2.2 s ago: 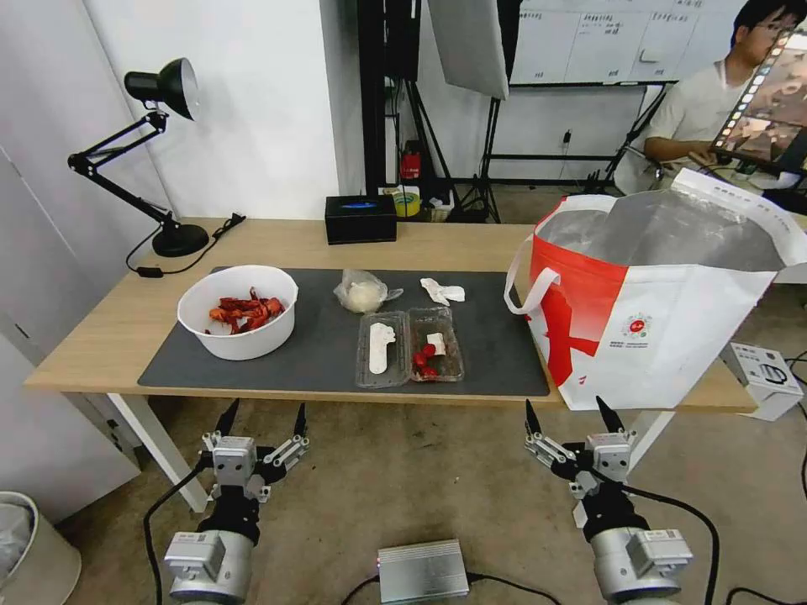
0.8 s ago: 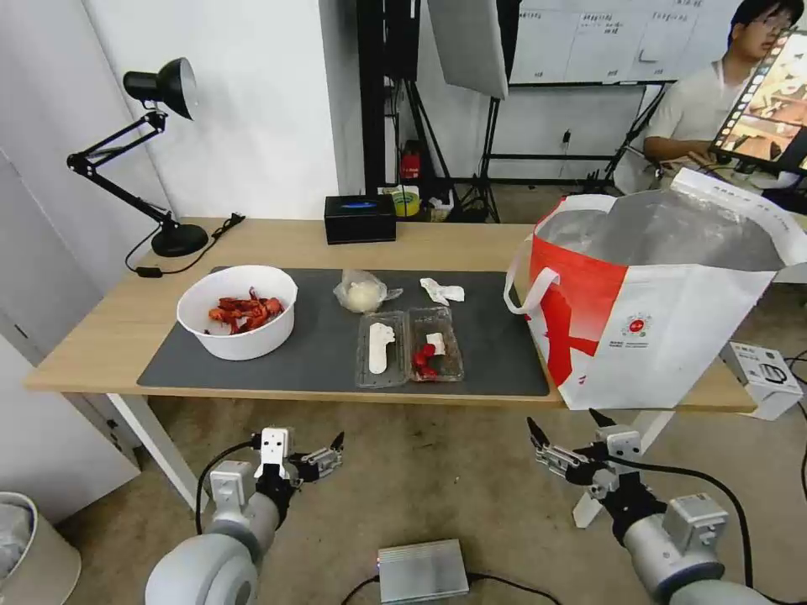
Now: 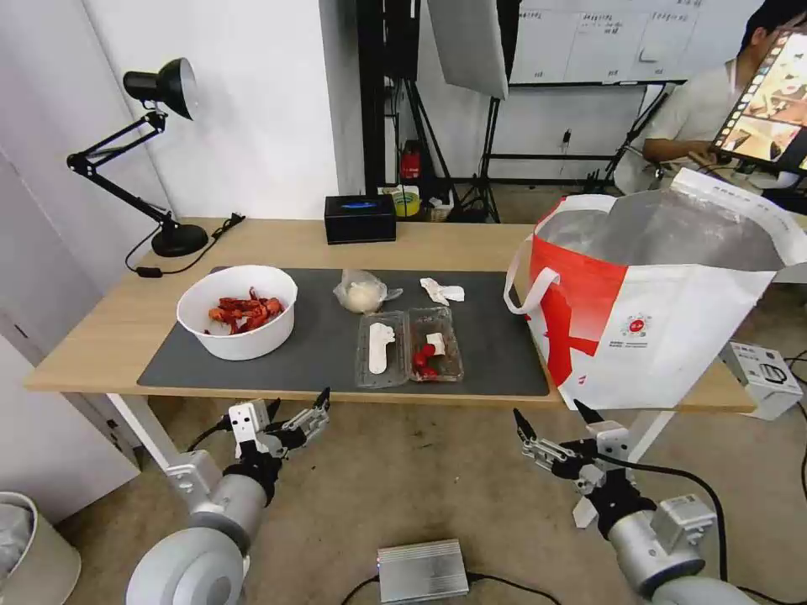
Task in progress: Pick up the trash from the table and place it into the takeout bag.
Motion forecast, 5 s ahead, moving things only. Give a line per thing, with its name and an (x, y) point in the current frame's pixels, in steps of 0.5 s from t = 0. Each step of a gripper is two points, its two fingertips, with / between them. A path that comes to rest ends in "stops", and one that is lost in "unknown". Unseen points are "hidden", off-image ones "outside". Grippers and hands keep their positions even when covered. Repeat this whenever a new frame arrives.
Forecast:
robot's left gripper: (277, 403)/(328, 389) (305, 406)/(345, 381) (331, 411)/(363, 377) (341, 412)/(370, 377) (347, 412)/(375, 376) (358, 411)/(384, 374) (373, 406)/(399, 368) (392, 402)/(416, 364) (395, 394)/(418, 355) stops
robot's right gripper: (576, 405)/(516, 414) (573, 406)/(513, 415) (570, 406)/(510, 415) (568, 405)/(508, 415) (562, 405)/(503, 416) stops

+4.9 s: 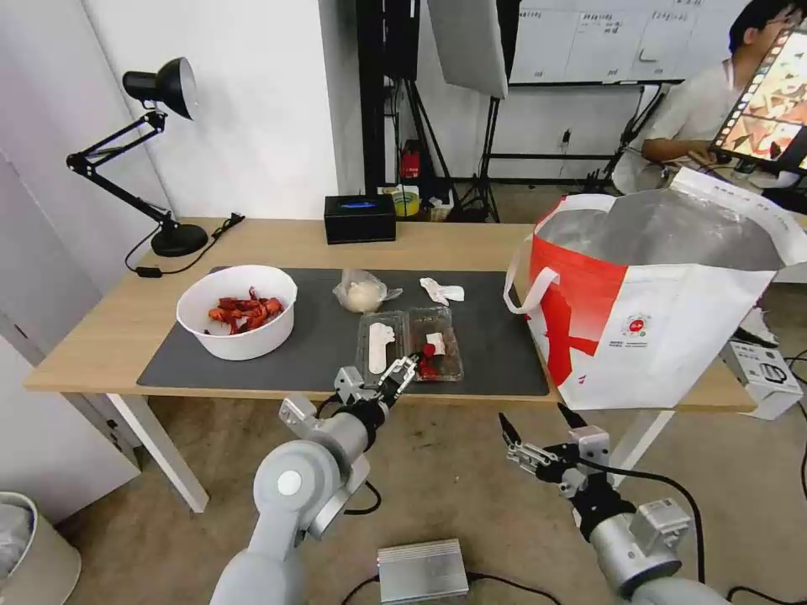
robot's left gripper: (399, 392)/(422, 353) (401, 393)/(425, 354) (391, 390)/(415, 351) (387, 389)/(411, 349) (390, 387)/(412, 346) (386, 384)/(407, 343) (386, 377)/(406, 336) (384, 371)/(403, 329) (377, 365)/(396, 323) (380, 362)/(398, 320) (391, 361)/(409, 319)

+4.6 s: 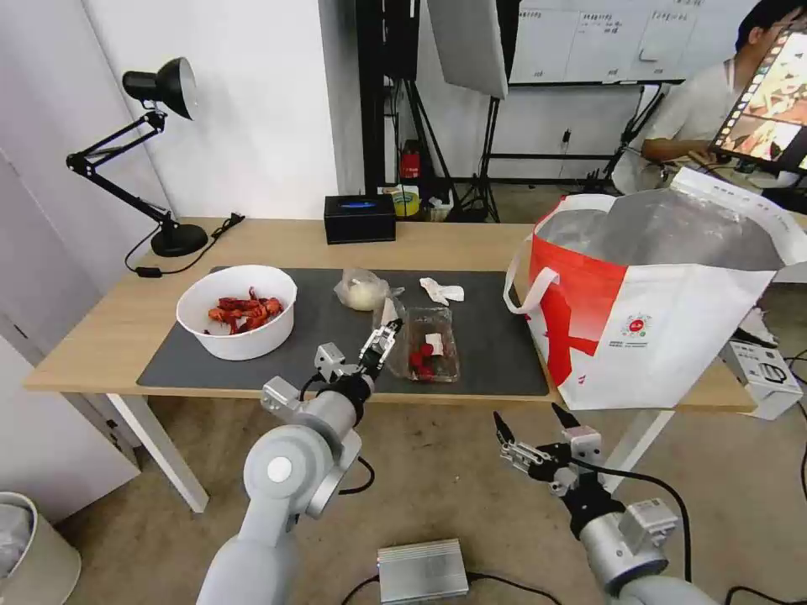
robot's left gripper: (382, 362)/(400, 320) (393, 360)/(411, 318) (409, 361)/(428, 318) (414, 354)/(433, 313) (413, 334)/(441, 323) (443, 342)/(447, 343) (446, 354)/(446, 354) (446, 362)/(446, 362) stops
robot's right gripper: (554, 408)/(496, 417) (554, 409)/(496, 417) (557, 407)/(498, 416) (563, 407)/(503, 416) (566, 406)/(506, 416) (572, 407)/(511, 413) (581, 404)/(520, 407) (575, 404)/(516, 406) (559, 399)/(517, 380) (548, 375)/(521, 345) (525, 367)/(500, 338)

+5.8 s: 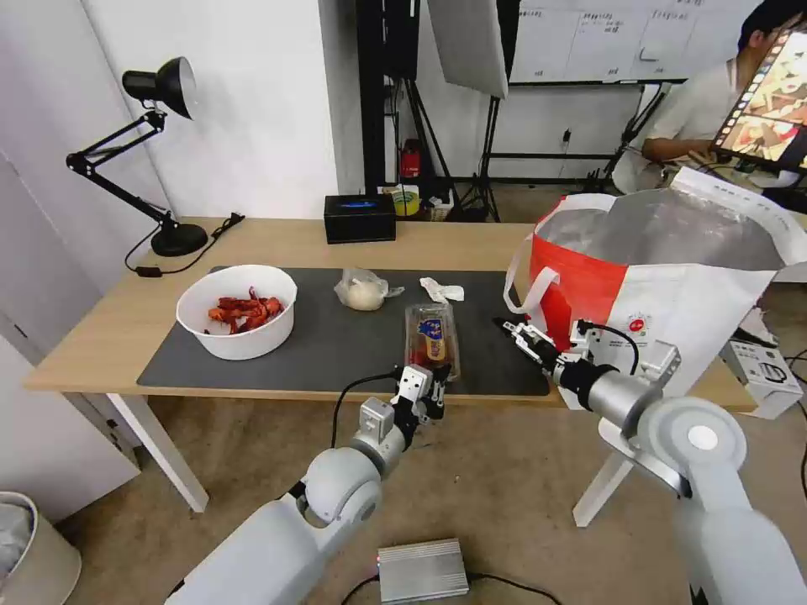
robot's right gripper: (521, 351)/(496, 322) (504, 342)/(477, 315) (481, 347)/(447, 323) (474, 342)/(439, 319) (461, 338)/(427, 315) (456, 338)/(422, 314) (453, 339)/(418, 316) (446, 342)/(411, 318) (443, 343)/(408, 319) (437, 343)/(411, 325) (432, 338)/(425, 334)

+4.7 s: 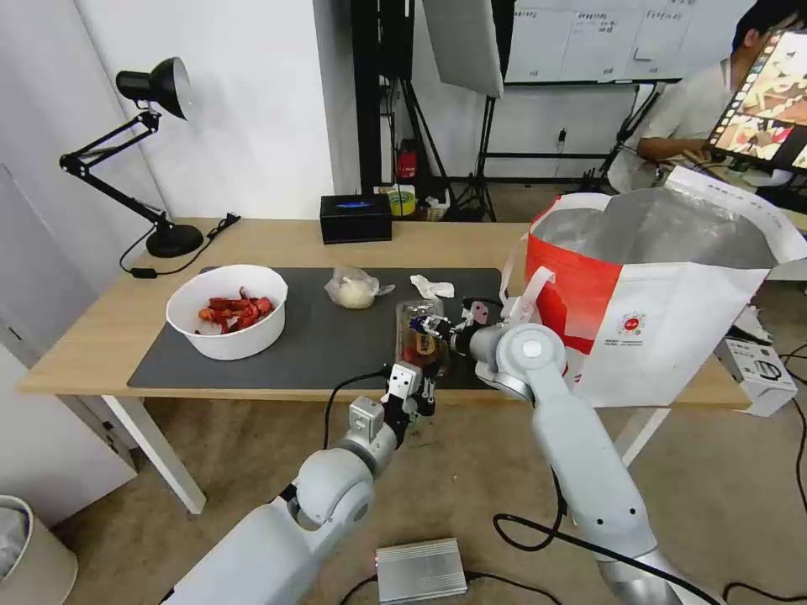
clear plastic clamshell container: (422, 339) (419, 340) (423, 341) (427, 341) (428, 340) (432, 331) (449, 295) (502, 234) (575, 192) (625, 183) (653, 187)
robot's left gripper: (439, 362)/(440, 362) (441, 361)/(441, 361) (432, 356)/(433, 356) (396, 353)/(396, 353) (371, 359)/(377, 360) (342, 356)/(376, 364) (316, 367)/(371, 378) (313, 372)/(368, 382) stops
robot's right gripper: (436, 341)/(417, 329) (430, 335)/(430, 335) (433, 336)/(433, 336) (438, 335)/(438, 335) (435, 330)/(435, 330) (438, 319)/(438, 319) (452, 284)/(452, 284) (519, 211)/(518, 211) (600, 165)/(600, 165) (663, 152)/(663, 152) (670, 179)/(669, 179)

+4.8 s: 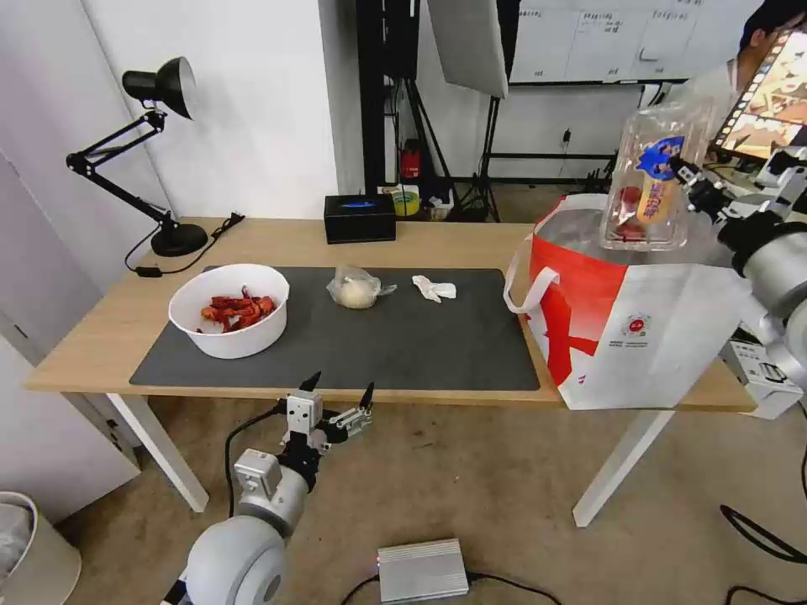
clear plastic clamshell container: (656, 178) (648, 200) (655, 197) (649, 201) hidden hidden hidden hidden hidden hidden hidden
robot's left gripper: (318, 375)/(373, 385) (317, 376)/(373, 386) (319, 378)/(374, 388) (320, 380)/(375, 389) (322, 378)/(377, 389) (322, 378)/(377, 388) (321, 374)/(376, 385) (315, 372)/(371, 382) (296, 363)/(353, 373) (284, 365)/(341, 377) (267, 376)/(324, 390)
robot's right gripper: (676, 163)/(675, 163) (663, 190)/(663, 190) (677, 179)/(677, 179) (669, 188)/(668, 188) (657, 203)/(644, 192) (672, 210)/(638, 184) (659, 213)/(620, 187) (607, 235)/(558, 231) (551, 311)/(500, 327) (546, 372)/(495, 388) (543, 397)/(490, 409)

